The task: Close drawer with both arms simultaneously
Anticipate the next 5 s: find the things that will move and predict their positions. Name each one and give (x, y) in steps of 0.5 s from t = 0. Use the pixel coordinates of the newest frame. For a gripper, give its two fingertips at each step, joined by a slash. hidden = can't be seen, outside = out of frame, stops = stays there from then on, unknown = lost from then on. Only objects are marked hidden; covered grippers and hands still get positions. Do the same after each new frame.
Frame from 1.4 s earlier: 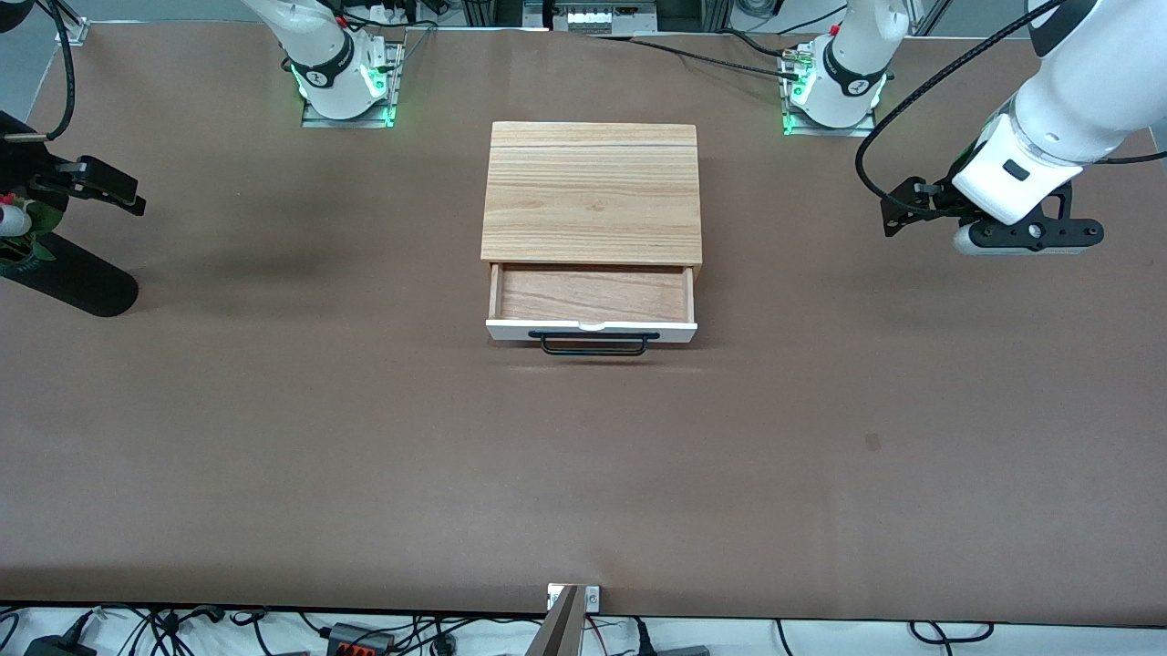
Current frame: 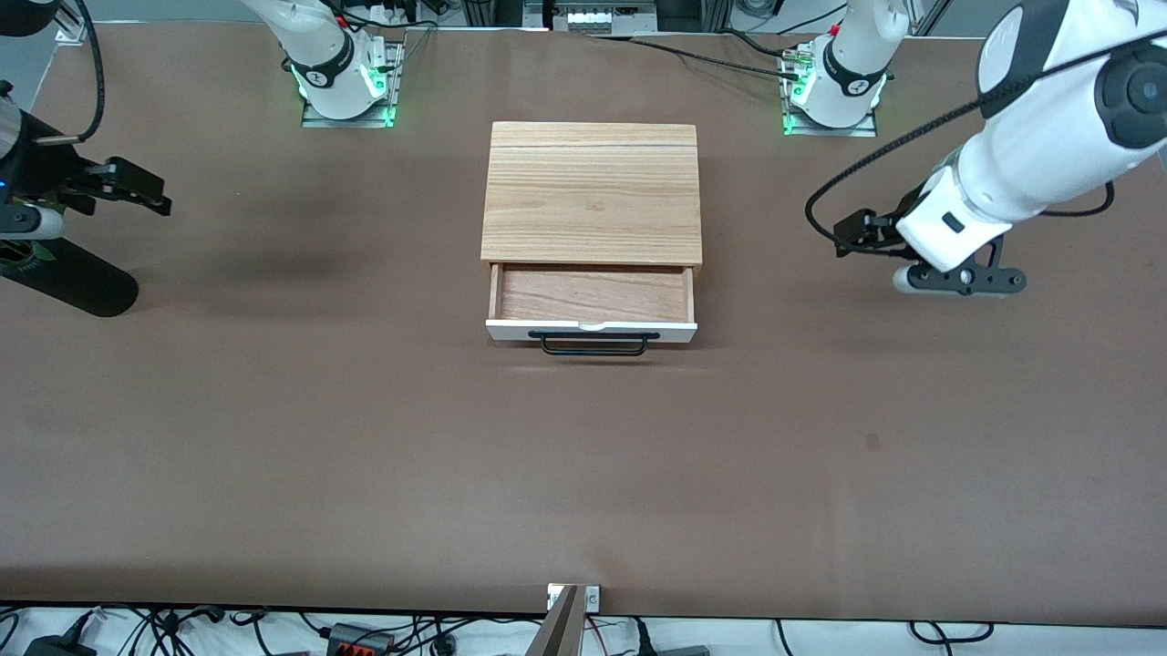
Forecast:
white-fronted wooden drawer: (591, 302) (591, 302) (591, 302) (591, 302) (591, 302) (591, 297) (591, 287) (591, 276) stops
robot's left gripper: (838, 251)/(903, 254) (761, 290)/(819, 298) (680, 333)/(732, 347) (682, 354)/(733, 371) (686, 351)/(735, 369) (678, 331)/(726, 349) (670, 316)/(717, 334) (660, 288)/(705, 306) (655, 280)/(699, 298) (652, 276)/(696, 293) (666, 300)/(711, 317)
robot's right gripper: (99, 208)/(168, 209) (220, 264)/(276, 257) (360, 350)/(411, 346) (446, 369)/(494, 369) (477, 359)/(525, 355) (481, 349)/(528, 346) (480, 331)/(527, 328) (481, 315)/(527, 312) (479, 297)/(525, 293) (477, 292)/(524, 288) (473, 287)/(521, 283)

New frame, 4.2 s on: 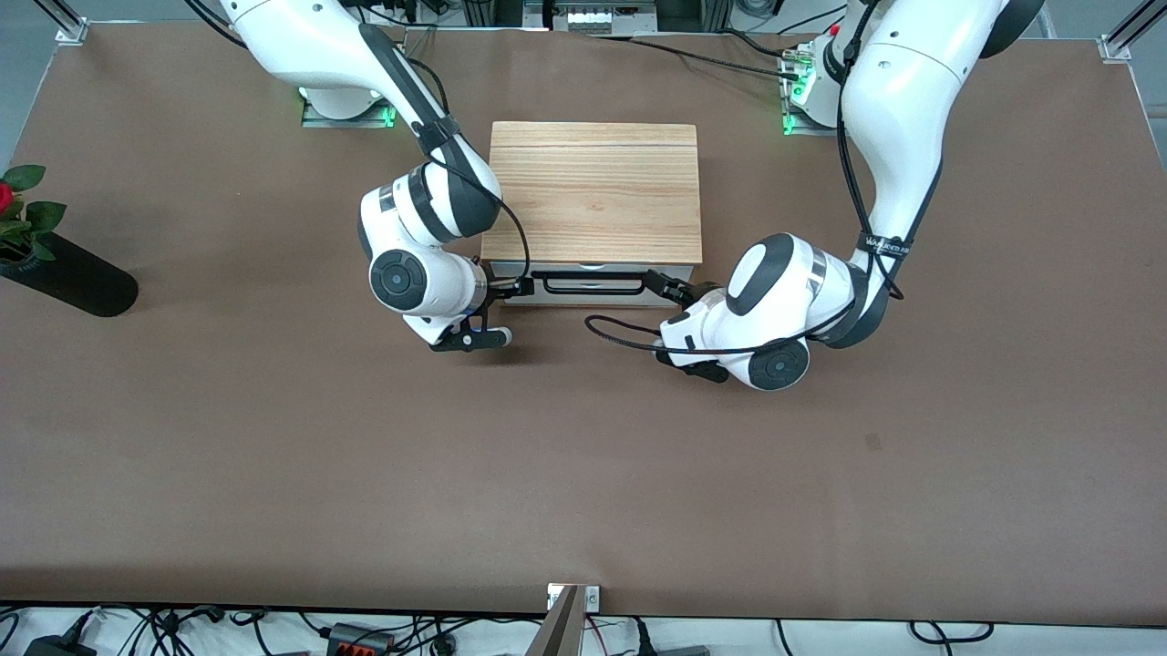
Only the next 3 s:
robot's left gripper: (655, 277)/(699, 294) (654, 279)/(697, 296) (693, 318)/(739, 334) (773, 310)/(826, 328) (858, 304)/(915, 317) (931, 235)/(1006, 249) (896, 217)/(968, 227)
robot's right gripper: (478, 292)/(524, 289) (477, 290)/(524, 286) (470, 283)/(518, 279) (470, 283)/(519, 278) (351, 316)/(414, 312) (167, 287)/(239, 291) (103, 265)/(171, 264)

